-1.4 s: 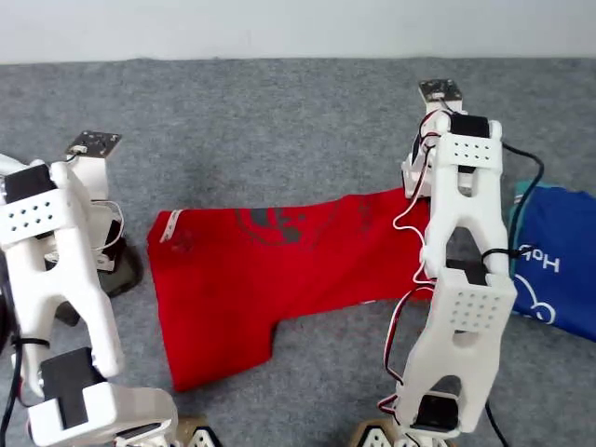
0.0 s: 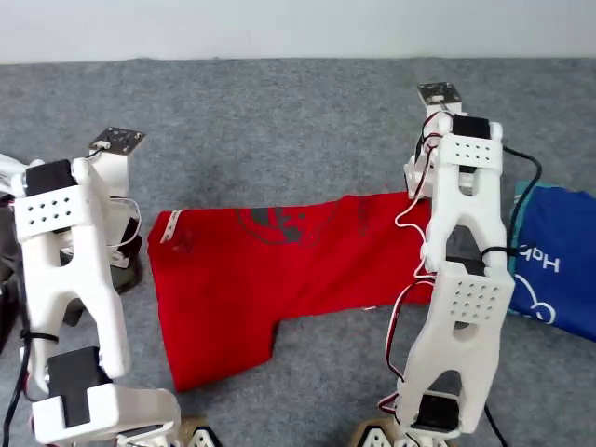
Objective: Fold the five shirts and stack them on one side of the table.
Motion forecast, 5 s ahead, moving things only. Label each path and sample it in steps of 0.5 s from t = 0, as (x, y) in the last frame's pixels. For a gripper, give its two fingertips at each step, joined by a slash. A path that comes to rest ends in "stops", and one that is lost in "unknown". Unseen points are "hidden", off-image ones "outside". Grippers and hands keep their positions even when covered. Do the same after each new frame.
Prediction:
red shirt: (285, 275) (285, 275) (285, 275) (285, 275) (285, 275) (285, 275) (285, 275) (284, 277) (295, 262) stops
left gripper: (125, 253)/(112, 251) (124, 252)/(111, 251) (123, 248)/(110, 246) (78, 255)/(65, 255) outside outside outside outside outside outside outside
right gripper: (425, 209)/(438, 209) (425, 207)/(447, 207) (420, 215)/(444, 213) (385, 217)/(411, 210) (295, 281)/(312, 263) (224, 367)/(235, 342) (211, 381)/(216, 364) (203, 366)/(208, 356) (203, 301)/(209, 291) (234, 272)/(240, 263) (231, 264)/(243, 250)

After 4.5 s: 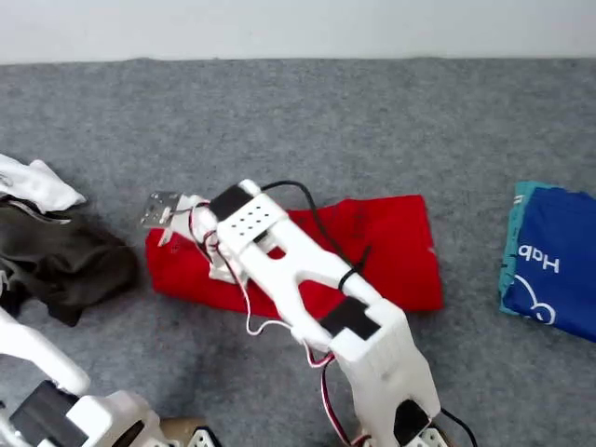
red shirt: (298, 258) (298, 258) (298, 258) (298, 258) (298, 258) (298, 258) (298, 258) (325, 257) (350, 253) (290, 258) (276, 257)
right gripper: (234, 272)/(240, 263) (231, 264)/(243, 250) (239, 253)/(256, 237) (287, 232)/(309, 218) (353, 242)/(382, 231) (388, 252)/(432, 243) (393, 261)/(421, 253) (426, 256)/(439, 255) (451, 232)/(462, 229) (313, 232)/(323, 224) (265, 240)/(274, 231)

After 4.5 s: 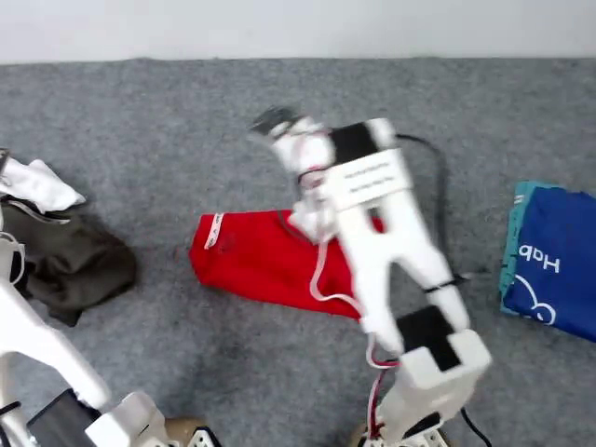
red shirt: (290, 258) (276, 257) (268, 257) (268, 257) (266, 258) (262, 259) stops
right gripper: (313, 232)/(323, 224) (265, 240)/(274, 231) (233, 243)/(245, 232) (263, 247)/(279, 234) (269, 264)/(285, 250) (235, 254)/(251, 239) (277, 231)/(296, 218) (269, 244)/(288, 232) (248, 252)/(266, 238) (202, 273)/(218, 256) (216, 272)/(233, 256)

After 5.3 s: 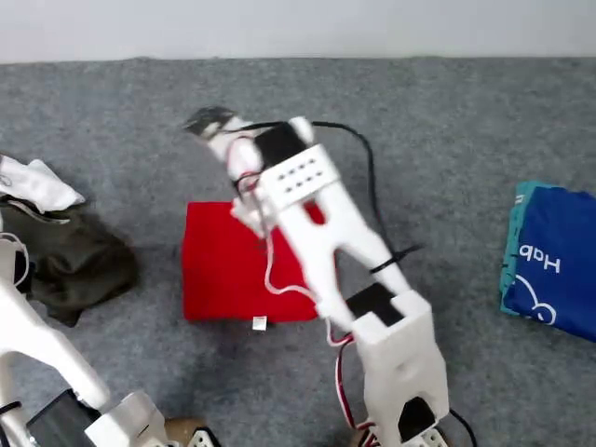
red shirt: (259, 262) (259, 262) (259, 262) (259, 262) (284, 262) (320, 258) (327, 232) (326, 225) stops
left gripper: (23, 279)/(10, 281) (21, 279)/(7, 281) (25, 282)/(12, 284) (29, 286)/(16, 287) (31, 287)/(18, 289) (31, 287)/(18, 289) (33, 285)/(20, 287) (47, 275)/(33, 276) stops
right gripper: (261, 233)/(281, 219) (311, 243)/(334, 231) (303, 266)/(332, 251) (296, 290)/(329, 271) (329, 286)/(352, 270) (377, 254)/(383, 243) (375, 191)/(383, 180) (371, 173)/(391, 160) (364, 178)/(392, 173) (338, 195)/(375, 197) (324, 211)/(357, 214)

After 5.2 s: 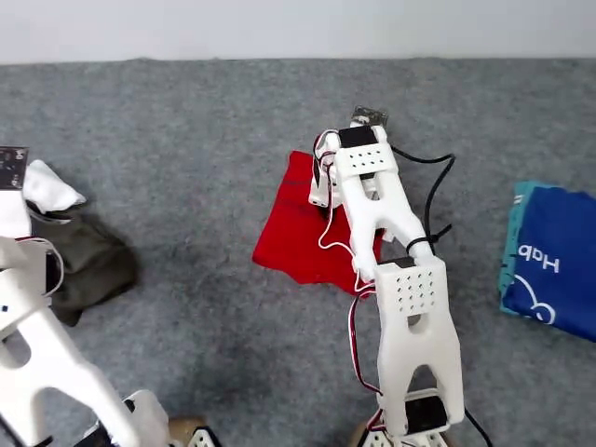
red shirt: (326, 225) (335, 228) (360, 222) (412, 216) (469, 231) (526, 245) (560, 254) (560, 255) (559, 258) (558, 261) (558, 266)
right gripper: (325, 215)/(354, 217) (343, 217)/(362, 218) (368, 207)/(381, 207) (416, 197)/(428, 197) (484, 219)/(492, 220) (551, 240)/(556, 243) (587, 256)/(594, 261) (575, 262)/(593, 269) outside outside outside

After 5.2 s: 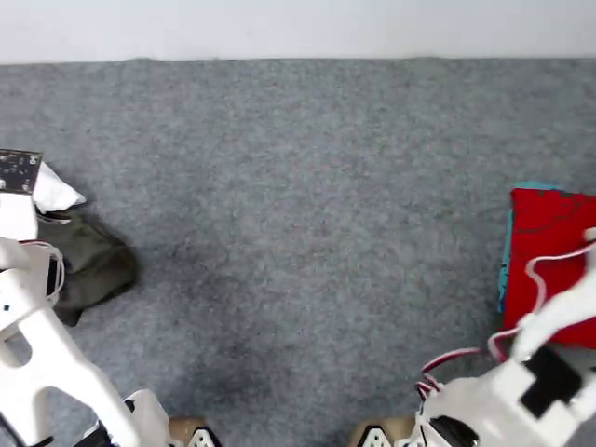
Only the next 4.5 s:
dark olive shirt: (56, 258) (57, 258) (61, 256) (76, 243) (166, 227) (253, 231) (276, 242) (274, 240) (262, 223) (252, 207)
white shirt: (33, 185) (33, 185) (33, 185) (34, 181) (39, 174) stops
left gripper: (50, 276)/(34, 277) (92, 279)/(54, 274) (113, 268)/(86, 261) (129, 220)/(119, 218) (246, 195)/(232, 188) (289, 227)/(262, 211) (241, 260)/(218, 249) (210, 268)/(197, 262) (178, 169)/(166, 164) (159, 108)/(146, 102)

